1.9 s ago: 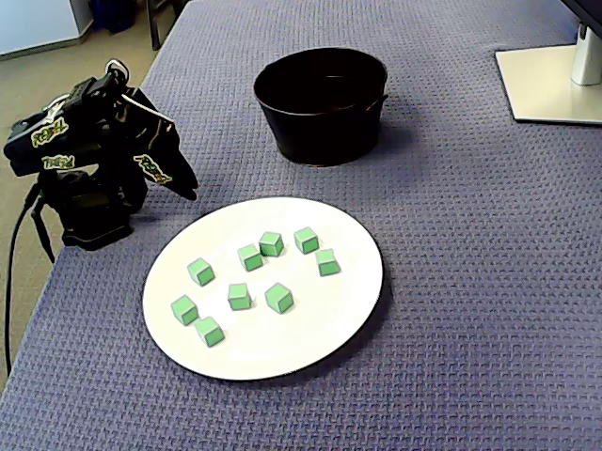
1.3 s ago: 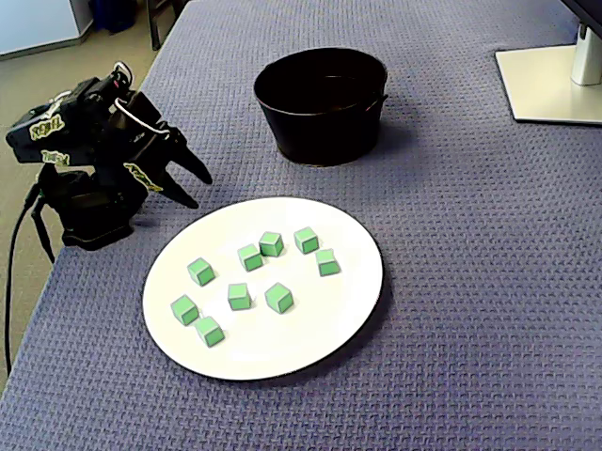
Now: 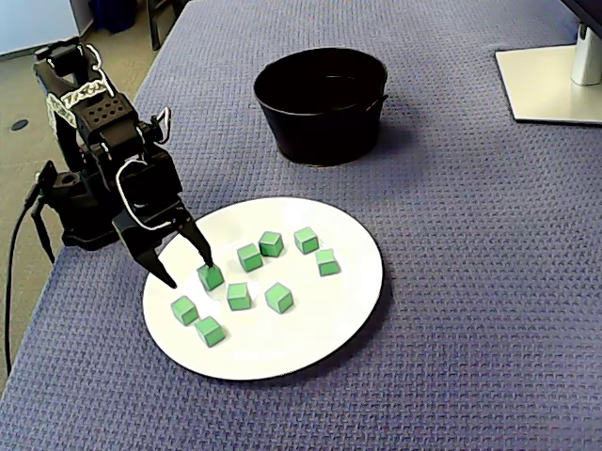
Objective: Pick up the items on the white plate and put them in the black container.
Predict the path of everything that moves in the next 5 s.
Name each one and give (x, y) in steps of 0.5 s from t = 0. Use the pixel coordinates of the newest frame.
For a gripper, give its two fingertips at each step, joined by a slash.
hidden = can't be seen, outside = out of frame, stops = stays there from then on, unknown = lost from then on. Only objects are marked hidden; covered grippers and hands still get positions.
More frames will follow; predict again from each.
green cube: (210, 276) (214, 270) (216, 268) (216, 268) (216, 268) (210, 271) (279, 80) (310, 53) hidden hidden hidden
gripper: (177, 293)/(197, 283) (182, 285)/(203, 275) (190, 279)/(214, 267) (198, 281)/(221, 269) (203, 283)/(221, 273) (204, 282)/(207, 280) (282, 34)/(283, 30) (314, 84)/(315, 82) (311, 103)/(318, 86) (238, 204)/(263, 190) (219, 247)/(242, 244)

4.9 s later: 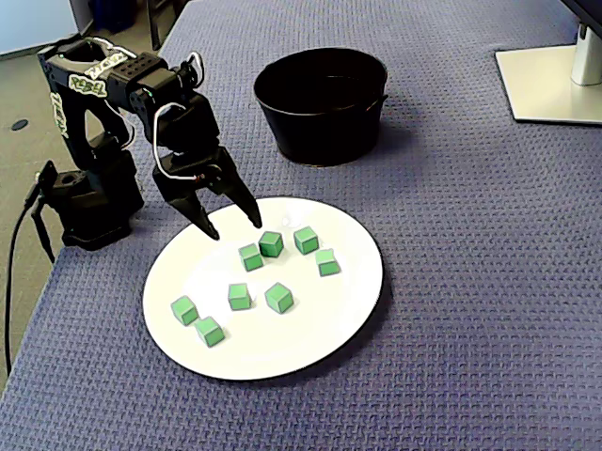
green cube: (250, 257) (250, 257) (249, 258) (258, 205) (277, 105) hidden hidden hidden hidden hidden hidden
gripper: (219, 243)/(241, 240) (224, 265)/(246, 263) (237, 262)/(245, 261) (235, 259)/(238, 258) (288, 43)/(289, 41) (292, 106)/(292, 103) (287, 107)/(298, 85) (248, 236)/(265, 221) (260, 261)/(276, 245) (269, 251)/(283, 236) (274, 255)/(286, 241)

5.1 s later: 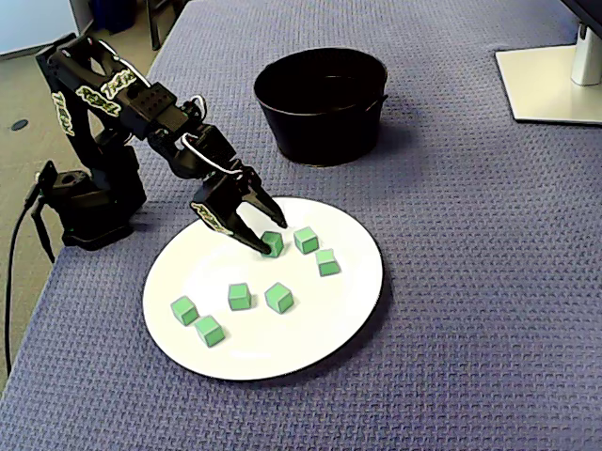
green cube: (271, 244) (271, 244) (300, 116) hidden hidden hidden hidden hidden hidden hidden hidden
gripper: (274, 256)/(285, 243) (273, 257)/(275, 255) (304, 116)/(306, 112) (336, 65)/(336, 62) (327, 96)/(332, 77) (209, 216)/(230, 205) (163, 269)/(186, 262) (156, 299)/(183, 290) (166, 309)/(194, 299) (170, 318)/(198, 307) (174, 329)/(191, 321)

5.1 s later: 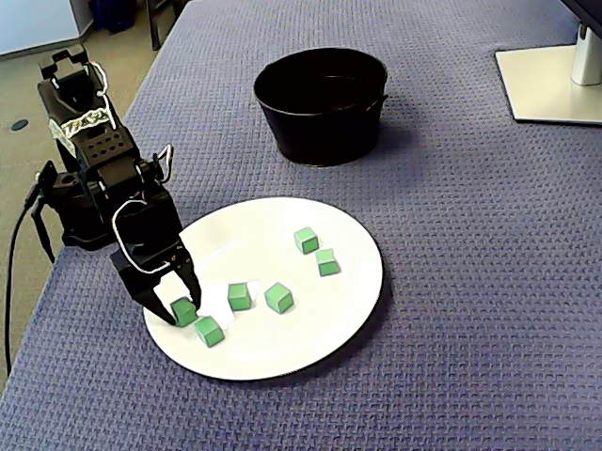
green cube: (183, 312) (211, 256) (339, 38) hidden hidden hidden hidden hidden hidden hidden hidden
green cube: (306, 241) (306, 241) (306, 241) (306, 241) (306, 241) (306, 241) (306, 241) (306, 241) (298, 244) (307, 192) (311, 60)
gripper: (174, 328)/(181, 325) (204, 273)/(208, 271) (342, 54)/(343, 51) (331, 108)/(339, 96) (311, 80)/(340, 51) (284, 230)/(320, 220) (278, 240)/(307, 230) (284, 250)/(311, 240) (290, 255)/(296, 252) (304, 193)/(307, 191) (308, 24)/(308, 22)

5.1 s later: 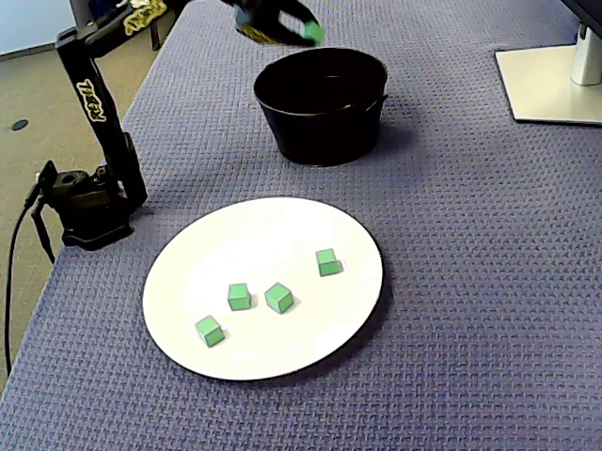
green cube: (327, 262) (327, 262) (327, 262) (327, 262) (327, 262) (327, 262) (326, 261) (321, 253) (322, 204) (323, 154) (325, 105)
gripper: (318, 54)/(319, 51) (311, 97)/(322, 78) (275, 229)/(307, 208) (288, 247)/(318, 241) (310, 250)/(338, 245) (308, 275)/(331, 271) (312, 274)/(323, 272) (315, 257)/(318, 257) (290, 10)/(291, 7) (297, 95)/(299, 90) (283, 106)/(301, 89)

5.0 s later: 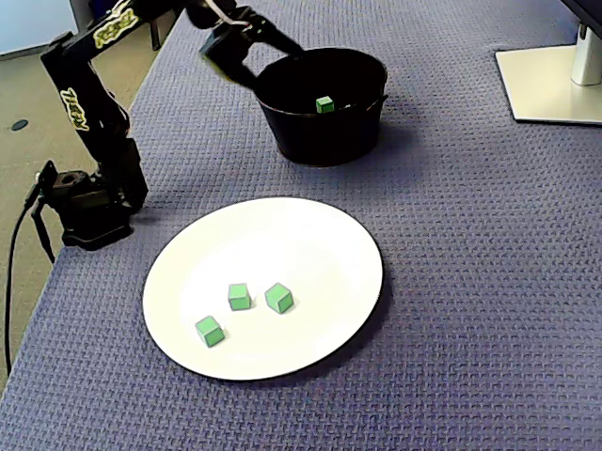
green cube: (239, 297) (239, 297) (239, 297) (239, 297) (239, 297) (240, 286) (293, 3) (295, 59) hidden hidden hidden
gripper: (283, 106)/(301, 89) (205, 251)/(230, 253) (201, 297)/(225, 299) (217, 299)/(239, 299) (225, 303)/(235, 302) (231, 295)/(235, 294) (291, 10)/(293, 7) (295, 82)/(297, 78) (283, 76)/(306, 51) (235, 279)/(264, 279) (241, 290)/(264, 300)

